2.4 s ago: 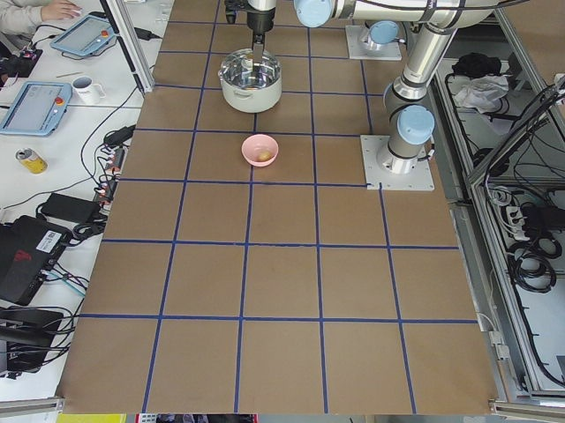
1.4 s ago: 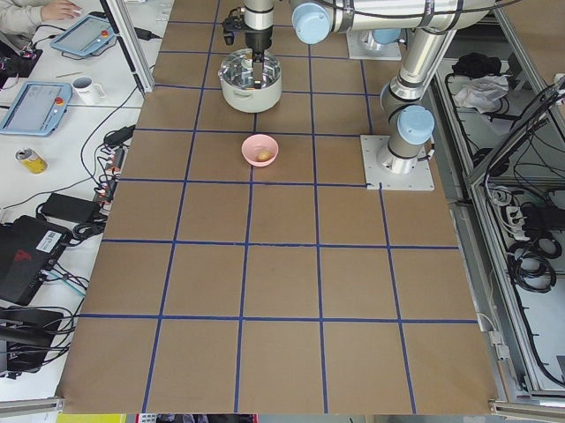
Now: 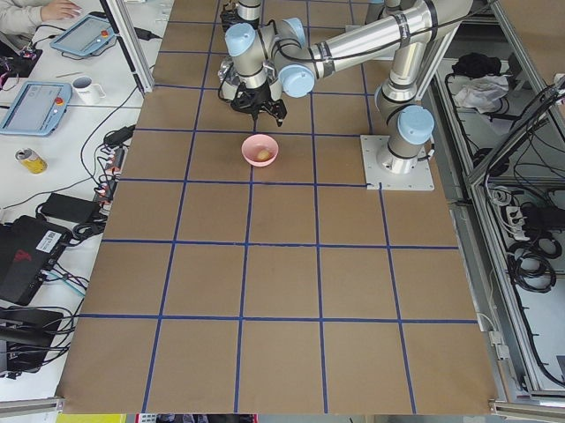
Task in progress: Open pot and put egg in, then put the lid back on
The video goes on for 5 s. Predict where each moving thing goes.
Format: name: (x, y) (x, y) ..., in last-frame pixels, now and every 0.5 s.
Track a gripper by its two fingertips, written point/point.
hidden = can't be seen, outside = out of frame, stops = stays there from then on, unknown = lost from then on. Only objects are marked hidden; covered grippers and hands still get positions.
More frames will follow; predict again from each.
glass pot lid: (250, 67) (250, 67) (250, 67) (250, 67) (250, 64) (251, 53) (251, 28) (251, 4) stops
robot's left gripper: (280, 126)/(258, 121) (272, 133)/(250, 128) (263, 135)/(240, 129) (263, 131)/(240, 125) (266, 135)/(245, 129) (272, 143)/(252, 137) (272, 147)/(256, 143) (273, 149)/(258, 145) (270, 153)/(255, 147) stops
robot's right gripper: (248, 68)/(246, 54) (247, 69)/(246, 54) (247, 68)/(246, 54) (249, 69)/(248, 58) (251, 70)/(249, 62) (251, 57)/(250, 50) (251, 19)/(250, 13) outside stops

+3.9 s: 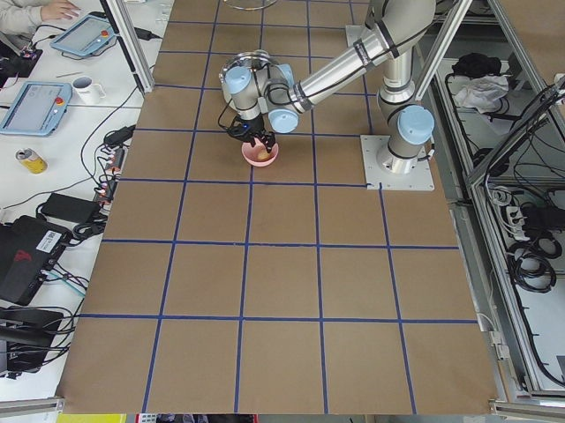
brown egg: (264, 156) (264, 156) (264, 156) (264, 156) (263, 156) (262, 156) (262, 154) (262, 153) (261, 144) (260, 110) (259, 81)
robot's left gripper: (270, 152)/(255, 147) (269, 151)/(255, 145) (270, 153)/(255, 146) (271, 155)/(257, 148) (273, 157)/(259, 150) (272, 160)/(261, 154) (271, 160)/(262, 155) (271, 159)/(261, 155) (270, 150)/(260, 146) (267, 117)/(256, 114) (268, 79)/(256, 78)

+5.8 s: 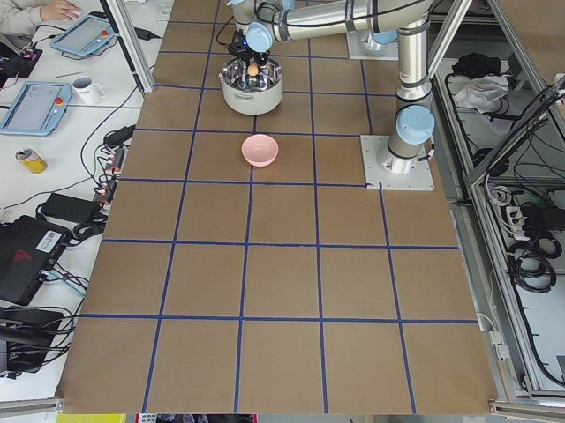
glass pot lid: (254, 2) (255, 2) (255, 2) (256, 2) (256, 3) (256, 4) (256, 4) (256, 6) (257, 7) (257, 9) (258, 13)
brown egg: (252, 70) (252, 75) (252, 78) (253, 80) (253, 82) (255, 83) stops
robot's left gripper: (260, 72)/(250, 69) (261, 80)/(251, 78) (259, 81)/(249, 79) (260, 83)/(250, 81) (261, 84)/(251, 82) (262, 87)/(253, 85) (263, 88)/(253, 86) (265, 85)/(247, 81) (264, 77)/(244, 72) (263, 68)/(243, 62) (264, 61)/(244, 52)

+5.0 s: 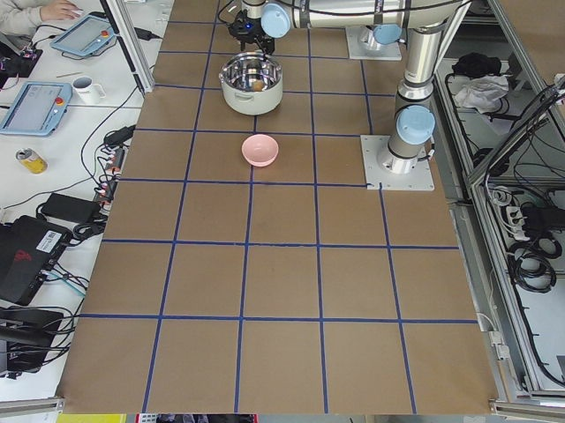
glass pot lid: (258, 13) (258, 24) (258, 44) (258, 64) (257, 65) stops
robot's left gripper: (264, 61)/(244, 52) (262, 74)/(247, 61) (259, 76)/(252, 63) (253, 80)/(253, 64) (252, 80)/(253, 63) (249, 79)/(252, 61) (250, 75)/(253, 58) (251, 71)/(255, 54) stops
robot's right gripper: (253, 0)/outside (255, 18)/(254, 12) (257, 47)/(254, 40) (258, 63)/(255, 56) (258, 70)/(255, 63) stops

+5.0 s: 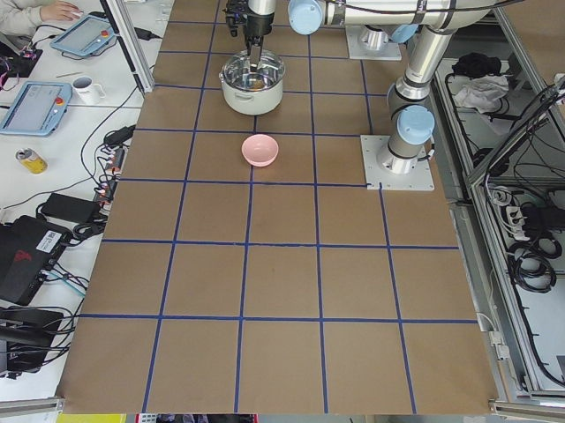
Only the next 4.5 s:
robot's right gripper: (254, 69)/(251, 62) (254, 69)/(251, 62) (252, 69)/(249, 62) (253, 69)/(249, 62) (252, 70)/(249, 63) (250, 69)/(247, 61) (253, 56)/(247, 43) (256, 11)/outside outside outside

